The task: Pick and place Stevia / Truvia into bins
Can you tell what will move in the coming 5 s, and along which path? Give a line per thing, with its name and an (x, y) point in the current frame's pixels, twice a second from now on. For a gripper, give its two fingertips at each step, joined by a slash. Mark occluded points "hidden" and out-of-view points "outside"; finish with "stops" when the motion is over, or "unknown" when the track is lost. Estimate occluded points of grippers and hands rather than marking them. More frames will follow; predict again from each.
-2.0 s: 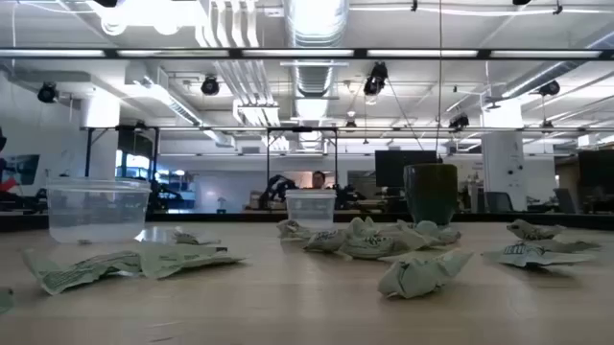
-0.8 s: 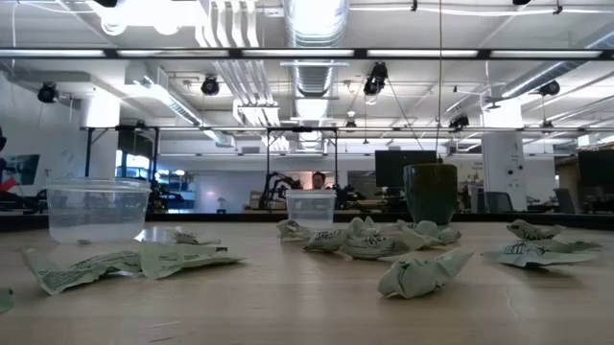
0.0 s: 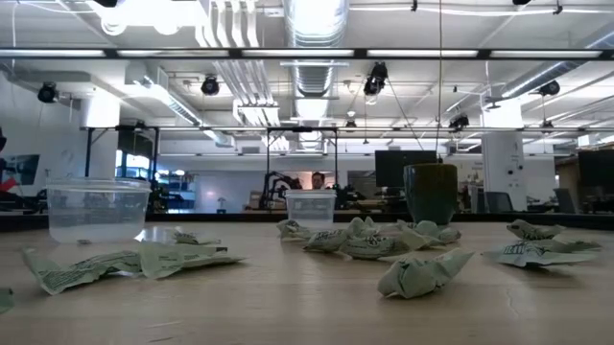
robot's left gripper: outside outside outside outside outside outside outside outside (222, 59)/(213, 39) (209, 164)/(196, 161) (203, 209)/(188, 210)

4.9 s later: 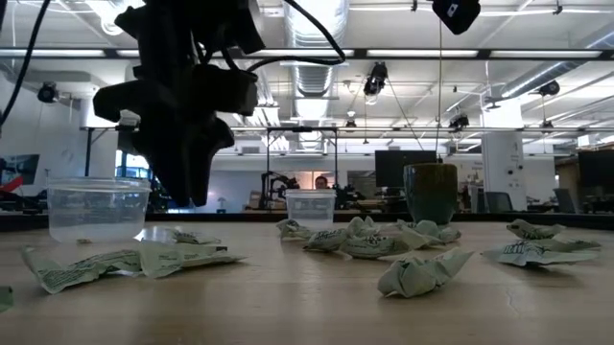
crumpled green sweetener packet: (196, 238) (196, 238) (197, 237) (196, 235) (196, 236) (228, 164) (184, 186) (140, 209) (96, 231) stops
robot's left gripper: (201, 205)/(187, 206) (201, 224)/(184, 228) (201, 232)/(184, 237) (195, 232)/(193, 233) (193, 235)/(193, 236) (227, 159)/(227, 159) (142, 129)/(142, 129) (104, 168)/(104, 168) (116, 167)/(107, 164) (164, 115)/(159, 109) (193, 103)/(190, 96)
robot's right gripper: outside outside outside outside outside outside/(428, 1) outside/(430, 9) outside/(430, 8) (437, 4)/(433, 12) (527, 104)/(519, 110) (545, 166)/(533, 173)

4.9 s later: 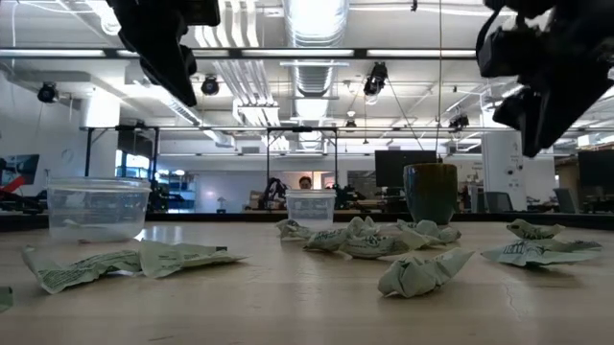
crumpled green sweetener packet: (534, 230) (534, 230) (521, 214) (509, 198) (464, 174) (373, 140) (338, 155) (318, 183) (315, 214) (316, 221) (316, 221)
robot's left gripper: (192, 102)/(189, 94) (199, 102)/(197, 95) (203, 100)/(201, 93) (203, 100)/(202, 93) (214, 94)/(213, 86) (215, 93)/(214, 85) (206, 97)/(205, 89) (201, 96)/(200, 87) (202, 96)/(200, 88) (235, 127)/(233, 125) (232, 118)/(230, 114)
robot's right gripper: (542, 152)/(530, 159) (525, 202)/(514, 207) (530, 231)/(520, 231) (516, 230)/(515, 230) (428, 141)/(428, 141) (349, 121)/(349, 121) (304, 154)/(304, 154) (305, 181)/(306, 181) (303, 154)/(306, 158) (372, 137)/(370, 143) (409, 187)/(407, 192)

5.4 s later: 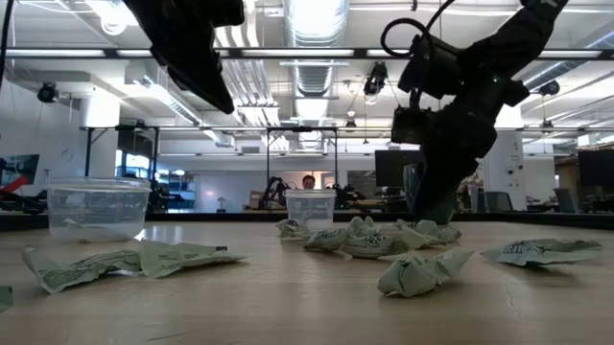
crumpled green sweetener packet: (411, 228) (410, 228) (397, 213) (353, 163) (319, 173) (310, 192) (310, 204) (310, 211) stops
robot's right gripper: (415, 216)/(412, 223) (411, 236)/(410, 235) (407, 222)/(407, 222) (349, 162)/(349, 162) (312, 178)/(312, 178) (309, 179)/(310, 179) (331, 167)/(329, 168) (374, 208)/(371, 208) (372, 217)/(369, 216) (373, 226)/(371, 225) (373, 233)/(372, 233)

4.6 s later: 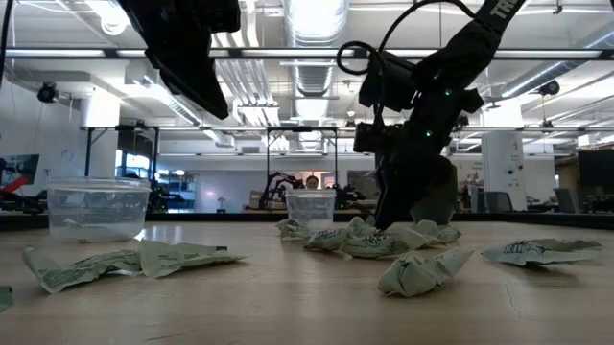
crumpled green sweetener packet: (377, 226) (367, 220) (347, 199) (326, 178) (313, 183) (308, 201) stops
robot's right gripper: (376, 233)/(374, 232) (372, 233)/(372, 233) (358, 198)/(358, 198) (326, 166)/(326, 166) (321, 180)/(322, 180) (310, 169)/(312, 172) (341, 192)/(339, 194) (356, 207)/(350, 211) (372, 224)/(363, 227) (367, 236)/(359, 239) (362, 245)/(361, 245)

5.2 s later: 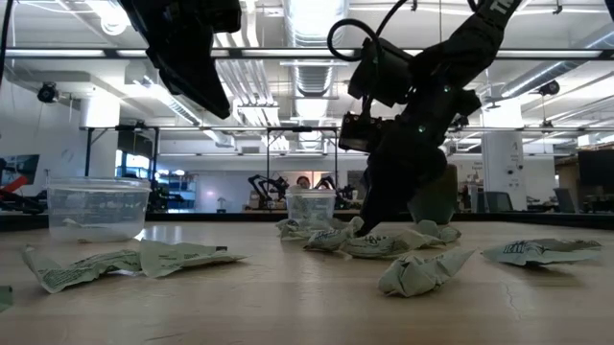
crumpled green sweetener packet: (348, 229) (334, 191) (316, 163) (320, 172) (318, 187) (315, 196) (313, 205) stops
robot's left gripper: (226, 114)/(226, 109) (226, 114)/(226, 109) (229, 112)/(230, 107) (230, 112)/(230, 107) (230, 112)/(231, 107) (230, 112)/(231, 107) (221, 119)/(221, 114) (225, 141)/(223, 139) (241, 142)/(238, 142) (199, 147)/(186, 136) (209, 173)/(207, 156)
robot's right gripper: (361, 242)/(360, 242) (348, 193)/(348, 193) (319, 168)/(319, 168) (321, 172)/(321, 172) (323, 188)/(323, 188) (312, 171)/(312, 171) (334, 170)/(332, 173) (335, 167)/(332, 171) (327, 170)/(328, 173) (388, 182)/(386, 185) (432, 177)/(429, 179)

